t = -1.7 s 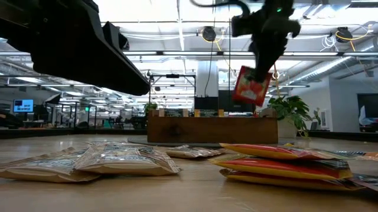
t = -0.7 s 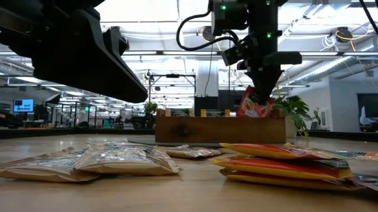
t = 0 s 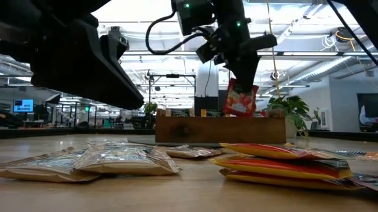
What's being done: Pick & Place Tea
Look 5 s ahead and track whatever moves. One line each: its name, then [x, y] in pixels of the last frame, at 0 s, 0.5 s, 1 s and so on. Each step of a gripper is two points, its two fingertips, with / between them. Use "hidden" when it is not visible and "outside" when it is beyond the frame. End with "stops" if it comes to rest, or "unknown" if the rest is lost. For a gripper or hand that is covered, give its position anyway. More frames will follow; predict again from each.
red strawberry tea packet: [240, 98] [246, 92] [252, 85] [255, 81] [257, 76] [252, 43] [233, 47] [227, 52] [228, 48] [230, 37] [238, 17]
robot's left gripper: [144, 107]/[142, 108] [142, 110]/[140, 111] [142, 111]/[140, 112] [147, 110]/[146, 111] [193, 29]/[194, 28] [217, 12]/outside [217, 42]/[232, 33] [223, 49]/[224, 48] [219, 55]/[220, 55] [223, 32]/[224, 32] [236, 11]/[238, 10]
robot's right gripper: [251, 96]/[251, 96] [254, 95]/[254, 95] [267, 83]/[267, 83] [281, 93]/[281, 93] [278, 87]/[278, 87] [269, 56]/[269, 56] [246, 70]/[246, 70] [244, 69]/[244, 69] [251, 52]/[245, 50] outside [275, 4]/[263, 16]

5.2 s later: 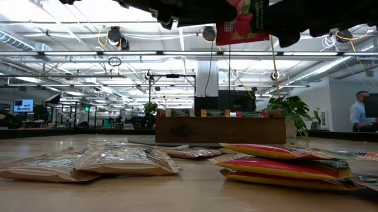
red strawberry tea packet: [242, 18] [242, 24] [241, 30] [249, 45] [260, 61] [257, 89] [252, 107] [250, 112] [249, 118] [249, 121] [249, 123]
robot's left gripper: [237, 12]/[238, 12] [236, 15]/[237, 15] [234, 28]/[235, 27] [220, 30]/[228, 32] [151, 35]/[148, 35] [128, 65]/[116, 68] [130, 68]/[120, 72] [133, 70]/[124, 74] [130, 74]/[121, 79] [130, 75]/[121, 79] [128, 77]/[120, 81]
robot's right gripper: [261, 12]/[253, 23] [260, 17]/[252, 26] [250, 23]/[249, 23] [256, 41]/[256, 41] [269, 57]/[269, 57] [263, 96]/[263, 96] [253, 103]/[253, 103] [250, 111]/[250, 111] [245, 112]/[243, 112] [244, 108]/[242, 107] [248, 80]/[246, 80]

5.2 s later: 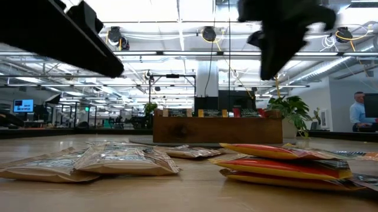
orange mango tea packet: [293, 152] [293, 152] [293, 152] [293, 152] [301, 153] [307, 155] [313, 156] [315, 155] [328, 158] [337, 158] [334, 159]
orange mango tea packet: [282, 167] [282, 167] [282, 167] [282, 167] [284, 171] [284, 169] [284, 168] [284, 167] [294, 169] [293, 168] [282, 165]
orange mango tea packet: [291, 179] [291, 179] [291, 179] [291, 179] [291, 180] [290, 180] [290, 179] [289, 179] [288, 178] [286, 177] [276, 175]
robot's left gripper: [126, 73]/[106, 66] [191, 73]/[194, 45] [229, 99]/[226, 80] [296, 90]/[308, 53] [289, 151]/[296, 154] [294, 150]/[304, 154] [295, 156]/[305, 163] [299, 150]/[311, 157] [314, 165]/[335, 180] [310, 166]/[328, 181] [283, 66]/[291, 45]
robot's right gripper: [266, 83]/[264, 83] [362, 54]/[359, 55] [372, 37]/[348, 52] [345, 90]/[327, 117] [320, 129]/[310, 154] [368, 172]/[359, 194] [361, 154]/[353, 172] [357, 172]/[350, 188] outside outside [336, 131]/[336, 131]

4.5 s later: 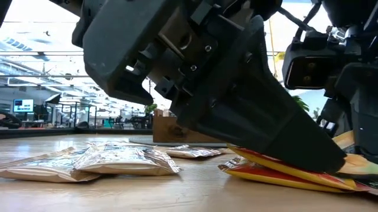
orange mango tea packet: [337, 158] [334, 159] [331, 160] [346, 154] [346, 153] [317, 108] [308, 95] [299, 83] [283, 75] [272, 62] [269, 63]
orange mango tea packet: [293, 168] [282, 165] [272, 163] [275, 165] [278, 165] [262, 164] stops
orange mango tea packet: [286, 177] [276, 175] [265, 174] [262, 172] [258, 171] [235, 170] stops
red strawberry tea packet: [369, 185] [365, 185] [361, 184] [364, 190] [365, 188] [356, 190] stops
robot's left gripper: [310, 166]/[328, 181] [283, 66]/[291, 45] [301, 130]/[313, 131] [299, 191]/[303, 194] [297, 196]/[298, 197] [304, 158]/[308, 161] [278, 9]/[281, 2] [258, 44]/[266, 38] [259, 55]/[276, 39] [260, 64]/[267, 59] [258, 66]/[259, 66]
robot's right gripper: outside [336, 131]/[336, 131] outside/[366, 179] [369, 175]/[356, 188] [362, 181]/[356, 186] [317, 99]/[317, 99] [326, 63]/[326, 63] [315, 86]/[315, 86] [290, 68]/[290, 68] [280, 58]/[280, 58] [279, 44]/[274, 45]

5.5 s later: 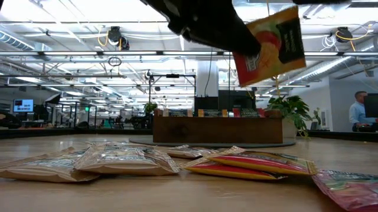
orange mango tea packet: [269, 47] [276, 39] [282, 39] [285, 44] [286, 59] [253, 69] [229, 91] [217, 105] [209, 109] [211, 120] [212, 121]
robot's left gripper: [259, 51]/[259, 51] [267, 40]/[269, 40] [270, 39]/[272, 38] [262, 48]/[268, 46] [193, 105]/[190, 108] [106, 53]/[103, 52] [88, 84]/[85, 83] [88, 82]/[84, 81] [88, 82]/[84, 81] [76, 80]/[72, 78] [78, 79]/[74, 78]
robot's right gripper: outside/[295, 0] [315, 17]/[296, 31] [288, 39]/[283, 43] [292, 38]/[292, 39] [297, 59]/[297, 59] [262, 77]/[262, 77] [226, 81]/[226, 81] [217, 102]/[217, 102] [209, 103]/[209, 103] [215, 122]/[215, 122] [212, 107]/[212, 107]

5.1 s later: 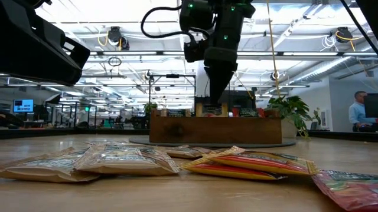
orange mango tea packet: [261, 161] [261, 161] [261, 161] [261, 161] [261, 161] [261, 161] [261, 161] [261, 161] [261, 161] [265, 162] [269, 162]
beige tea packet: [115, 146] [115, 146] [115, 146] [115, 146] [115, 146] [115, 146] [114, 145] [112, 144] [110, 142] [108, 143] [106, 144]
robot's left gripper: [78, 79]/[74, 78] [78, 79]/[74, 78] [98, 80]/[96, 78] [111, 93]/[109, 91] [106, 122]/[106, 121] [96, 124]/[96, 121] [93, 131]/[98, 121] [91, 133]/[95, 123] [92, 143]/[96, 135] [97, 142]/[101, 132] [94, 143]/[97, 135]
robot's right gripper: [212, 105]/[213, 105] [234, 74]/[234, 74] [283, 77]/[283, 77] [276, 54]/[276, 54] [212, 100]/[212, 100] [146, 108]/[146, 108] [126, 133]/[126, 133] [124, 128]/[124, 128] [126, 153]/[126, 153] [130, 165]/[130, 165] [121, 129]/[121, 129]

